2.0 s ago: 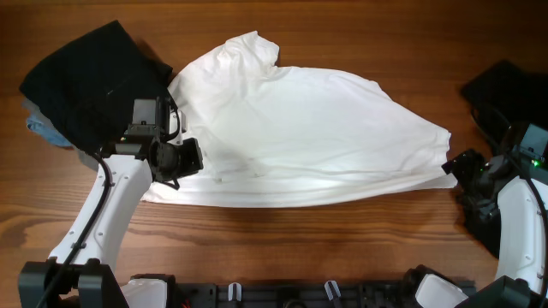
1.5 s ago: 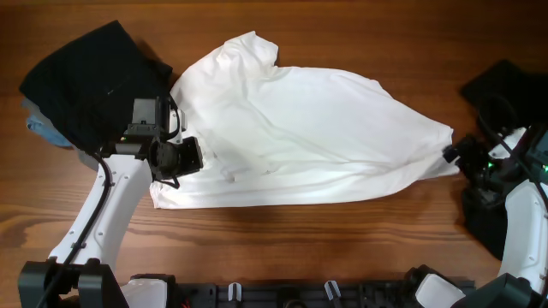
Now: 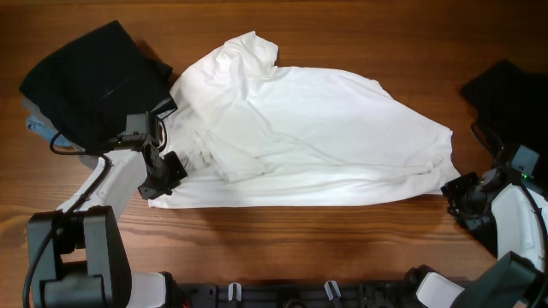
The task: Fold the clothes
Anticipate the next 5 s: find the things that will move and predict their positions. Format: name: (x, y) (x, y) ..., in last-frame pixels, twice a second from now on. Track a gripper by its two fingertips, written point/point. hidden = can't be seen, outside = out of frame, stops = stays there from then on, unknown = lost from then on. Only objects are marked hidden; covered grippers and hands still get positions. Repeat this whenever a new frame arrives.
robot's left gripper: (172, 183)/(174, 182) (172, 183)/(174, 182) (172, 183)/(174, 182) (172, 183)/(174, 182) (172, 183)/(174, 182) (168, 187)/(179, 181) (168, 168)/(185, 160) (206, 171)/(226, 166) (231, 175)/(231, 175) (236, 143)/(241, 142) (223, 179)/(223, 179)
robot's right gripper: (446, 194)/(455, 211) (445, 191)/(453, 207) (447, 183)/(453, 198) (449, 194)/(449, 195) (473, 207)/(473, 208) (454, 185)/(466, 205) (439, 146)/(452, 162) stops

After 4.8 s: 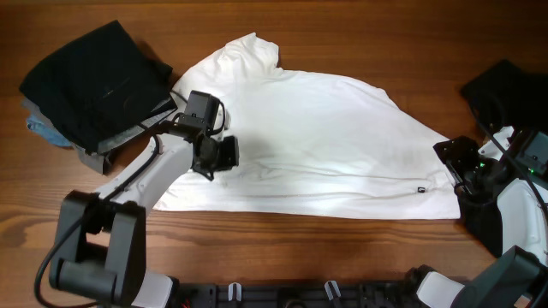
robot's left gripper: (234, 162)/(234, 162) (221, 182)/(221, 182) (223, 177)/(223, 177) (240, 146)/(240, 146) (224, 160)/(225, 160) (221, 180)/(236, 179) (235, 167)/(235, 167) (239, 145)/(240, 145) (228, 164)/(228, 164) (232, 169)/(232, 169) (238, 148)/(238, 148)

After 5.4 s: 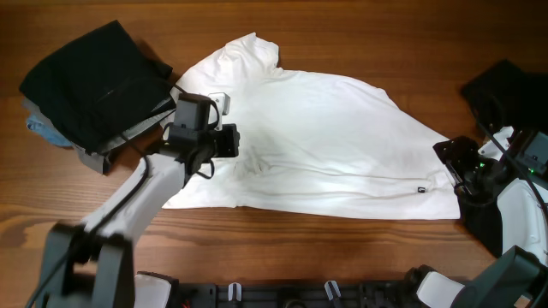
robot's left gripper: (236, 136)/(238, 136) (227, 177)/(227, 177) (233, 143)/(233, 143) (234, 131)/(235, 131) (214, 142)/(215, 142) (236, 116)/(236, 116) (199, 131)/(214, 127) (195, 127)/(210, 125) (210, 111)/(210, 111) (193, 132)/(211, 130) (198, 133)/(208, 132)

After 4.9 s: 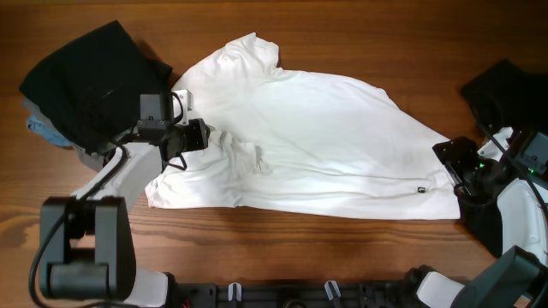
robot's left gripper: (195, 132)/(208, 130) (210, 118)/(210, 118) (207, 122)/(212, 122) (246, 148)/(246, 148) (274, 147)/(274, 147) (229, 130)/(239, 130) (205, 180)/(205, 180) (190, 192)/(190, 192) (171, 200)/(173, 198) (168, 174)/(177, 167) (172, 155)/(184, 149)
robot's right gripper: (435, 147)/(447, 163) (435, 147)/(447, 164) (435, 147)/(447, 164) (435, 147)/(447, 164) (435, 147)/(447, 164) (436, 145)/(448, 162) (446, 130)/(459, 147) (449, 121)/(462, 137) (462, 92)/(481, 108) (437, 101)/(459, 110) (423, 117)/(438, 124)

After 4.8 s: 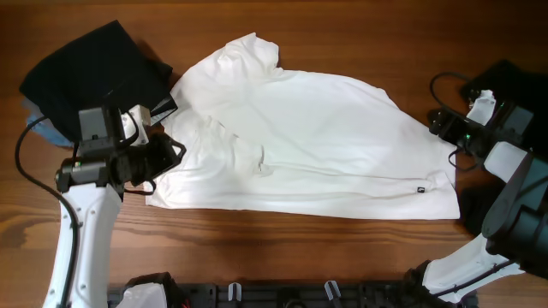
robot's left gripper: (171, 156)/(183, 149) (172, 155)/(184, 149) (172, 155)/(183, 149) (171, 154)/(184, 148) (171, 154)/(184, 147) (171, 154)/(184, 147) (171, 154)/(184, 147) (171, 154)/(184, 147) (170, 154)/(185, 146) (171, 151)/(183, 145) (177, 141)/(185, 138)
robot's right gripper: (429, 113)/(450, 122) (418, 118)/(419, 119) (405, 109)/(405, 109) (379, 135)/(392, 139) (391, 114)/(415, 123) (397, 123)/(415, 131) (403, 123)/(404, 123) (435, 86)/(435, 86) (459, 59)/(472, 65) (440, 102)/(450, 109) (424, 103)/(425, 103)

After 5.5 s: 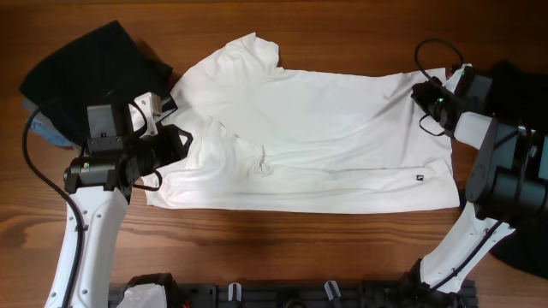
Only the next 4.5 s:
robot's left gripper: (178, 142)/(190, 138) (193, 128)/(198, 128) (217, 110)/(219, 110) (216, 71)/(247, 73) (220, 115)/(239, 112) (164, 168)/(187, 152) (169, 204)/(185, 186) (161, 203)/(179, 184) (175, 192)/(175, 192) (184, 168)/(184, 168)
robot's right gripper: (416, 84)/(417, 85) (429, 65)/(434, 70) (412, 100)/(419, 105) (397, 103)/(408, 107) (413, 117)/(417, 120) (448, 159)/(460, 182) (428, 194)/(438, 214) (436, 196)/(443, 212) (448, 181)/(458, 200) (446, 188)/(446, 189)

